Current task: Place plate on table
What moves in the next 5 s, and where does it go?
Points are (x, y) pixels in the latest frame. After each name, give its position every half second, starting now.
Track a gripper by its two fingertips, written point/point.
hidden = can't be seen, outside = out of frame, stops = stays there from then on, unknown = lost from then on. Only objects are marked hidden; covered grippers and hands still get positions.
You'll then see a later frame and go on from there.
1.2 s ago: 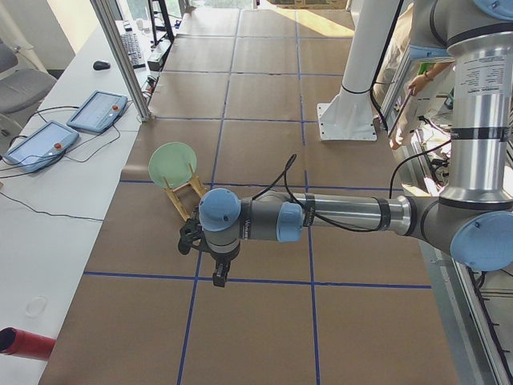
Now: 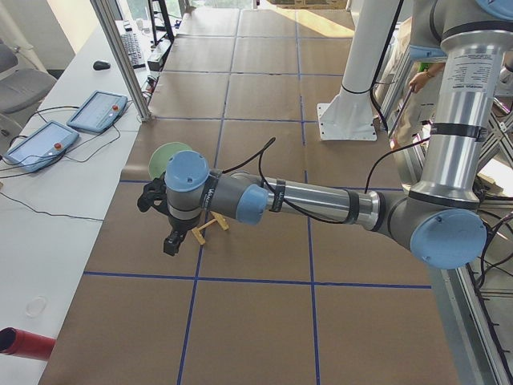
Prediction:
light green plate: (172, 165) (172, 165) (172, 165) (172, 165) (172, 165) (172, 164) (170, 161) (158, 130) (182, 118) (210, 110) (246, 139)
black robot gripper: (169, 255)/(174, 249) (173, 216)/(177, 212) (176, 180)/(179, 177) (174, 164)/(177, 160) (170, 161)/(174, 157) (169, 158)/(172, 155) (170, 154)/(172, 152) (161, 120)/(162, 119) (178, 106)/(179, 104) (199, 94)/(200, 91) (238, 127)/(237, 125)

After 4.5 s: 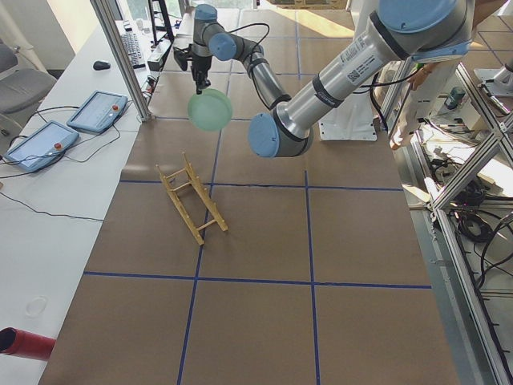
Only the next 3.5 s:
light green plate: (210, 110) (246, 139) (253, 144) (256, 148) stops
black robot gripper: (199, 94)/(200, 91) (238, 127)/(237, 125) (240, 130)/(240, 127) (239, 131)/(240, 126) (231, 153)/(232, 148) (215, 203)/(217, 197) (198, 252)/(201, 246) (196, 269)/(199, 262)

